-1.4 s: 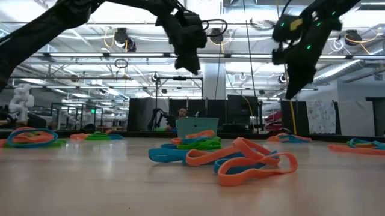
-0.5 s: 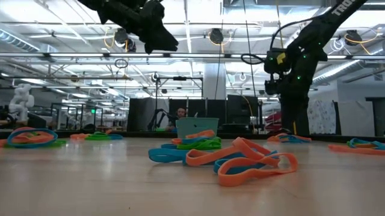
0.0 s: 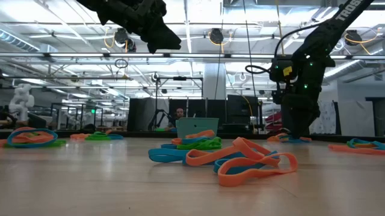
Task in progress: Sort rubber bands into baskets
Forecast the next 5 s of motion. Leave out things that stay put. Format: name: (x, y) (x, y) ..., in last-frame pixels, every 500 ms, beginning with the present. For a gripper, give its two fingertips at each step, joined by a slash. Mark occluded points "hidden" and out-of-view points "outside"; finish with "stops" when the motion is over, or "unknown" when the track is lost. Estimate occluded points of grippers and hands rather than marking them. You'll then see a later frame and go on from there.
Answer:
blue rubber band: (291, 139) (287, 133) (283, 127) (275, 107) (259, 78) (252, 66) (248, 61) (247, 60) (247, 59) (239, 65) (217, 83)
robot's left gripper: (180, 48)/(180, 42) (183, 43)/(183, 38) (187, 36)/(187, 30) (217, 43)/(216, 40) (240, 57)/(239, 58) (243, 50)/(242, 52) (243, 48)/(243, 50) (243, 50)/(243, 52) (243, 51)/(243, 52) (242, 56)/(242, 56) (217, 77)/(217, 77)
robot's right gripper: (295, 139)/(297, 139) (294, 143)/(295, 143) (293, 139)/(293, 139) (266, 88)/(266, 88) (256, 67)/(256, 67) (248, 54)/(248, 54) (244, 48)/(244, 48) (243, 45)/(243, 45) (243, 45)/(243, 45) (244, 46)/(242, 54) (252, 74)/(251, 81)

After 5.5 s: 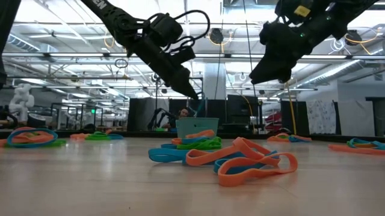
blue rubber band: (32, 138) (32, 138) (32, 138) (32, 138) (32, 138) (32, 138) (32, 138) (32, 138) (32, 138) (32, 138) (39, 128)
orange rubber band: (32, 135) (32, 135) (32, 135) (32, 135) (32, 135) (32, 135) (32, 135) (32, 135) (32, 135) (32, 135) (40, 130)
robot's left gripper: (197, 98)/(197, 98) (198, 99)/(198, 99) (196, 105)/(196, 105) (195, 108)/(196, 108) (176, 87)/(177, 88) (116, 76)/(114, 72) (84, 74)/(79, 67) (40, 115)/(32, 112) (51, 122)/(45, 121) (46, 133)/(39, 134) (45, 133)/(40, 134)
robot's right gripper: (250, 78)/(251, 83) (250, 75)/(254, 80) (248, 76)/(252, 80) (243, 77)/(246, 80) (245, 77)/(248, 81) (248, 69)/(249, 74) stops

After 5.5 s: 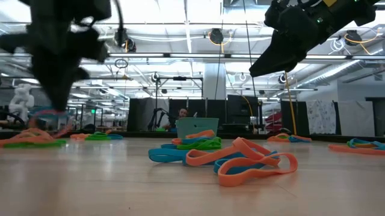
blue rubber band: (47, 115) (93, 103) (138, 96) (183, 89) (190, 105) hidden hidden hidden hidden hidden hidden
orange rubber band: (51, 124) (67, 127) (76, 135) (86, 143) stops
blue rubber band: (177, 155) (177, 155) (177, 155) (177, 155) (177, 155) (177, 155) (177, 155) (177, 155) (177, 155) (179, 155) (183, 143)
robot's left gripper: (63, 109)/(63, 109) (71, 91)/(71, 91) (132, 79)/(132, 79) (184, 90)/(184, 90) (190, 98)/(192, 98) (188, 100)/(191, 97) (199, 77)/(200, 71) (190, 73)/(185, 67) (187, 103)/(172, 97) (172, 165)/(157, 167) (164, 166)/(162, 166)

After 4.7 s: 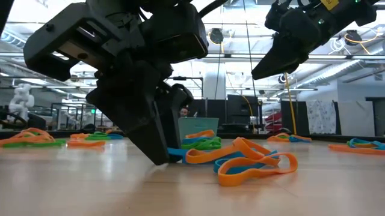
blue rubber band: (179, 155) (185, 135) (199, 49) (192, 88) (191, 113) (196, 112) hidden hidden hidden hidden hidden
robot's left gripper: (171, 166)/(156, 168) (169, 126)/(168, 126) (195, 52)/(195, 52) (191, 89)/(191, 89) (186, 113)/(186, 113) (191, 110)/(191, 110) (190, 109)/(191, 111) (128, 103)/(127, 105) (121, 122)/(121, 124) (115, 133)/(115, 135) (117, 134)/(117, 136)

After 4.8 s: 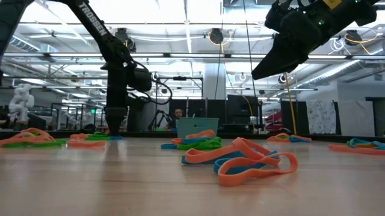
blue rubber band: (114, 137) (115, 137) (117, 131) (144, 92) (170, 98) (191, 103) hidden hidden hidden hidden hidden
robot's left gripper: (114, 136)/(114, 138) (118, 134)/(118, 135) (124, 121)/(124, 121) (152, 85)/(152, 85) (192, 80)/(192, 80) (196, 91)/(196, 90) (196, 90)/(197, 89) (225, 77)/(227, 75) (270, 83)/(273, 82) (280, 105)/(284, 104) (268, 90)/(271, 89)
robot's right gripper: (253, 75)/(253, 78) (253, 75)/(253, 78) (253, 75)/(253, 78) (253, 75)/(253, 78) (253, 74)/(253, 77) (253, 75)/(253, 78) (253, 75)/(253, 78) (277, 71)/(275, 76) (314, 90)/(315, 91) (327, 96)/(328, 96) (312, 90)/(317, 90)

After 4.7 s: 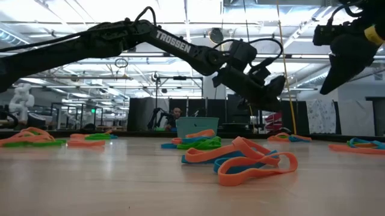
blue rubber band: (299, 139) (299, 139) (299, 139) (299, 139) (299, 139) (298, 139) (294, 134) (287, 121) (289, 119) (289, 128) (295, 139)
robot's left gripper: (280, 109)/(284, 108) (242, 87)/(244, 86) (202, 78)/(204, 77) (184, 62)/(186, 61) (187, 52)/(189, 50) (189, 50)/(190, 48) (191, 48)/(192, 46) (193, 62)/(194, 60) (199, 57)/(200, 56) (201, 56)/(202, 54) (202, 54)/(203, 52)
robot's right gripper: (320, 93)/(322, 93) (311, 97)/(317, 96) (299, 117)/(303, 115) (284, 130)/(291, 129) (287, 142)/(293, 140) (291, 141)/(292, 141) (285, 132)/(285, 132) (281, 109)/(281, 109) (285, 109)/(285, 109) (285, 117)/(289, 116) (293, 125)/(299, 124)

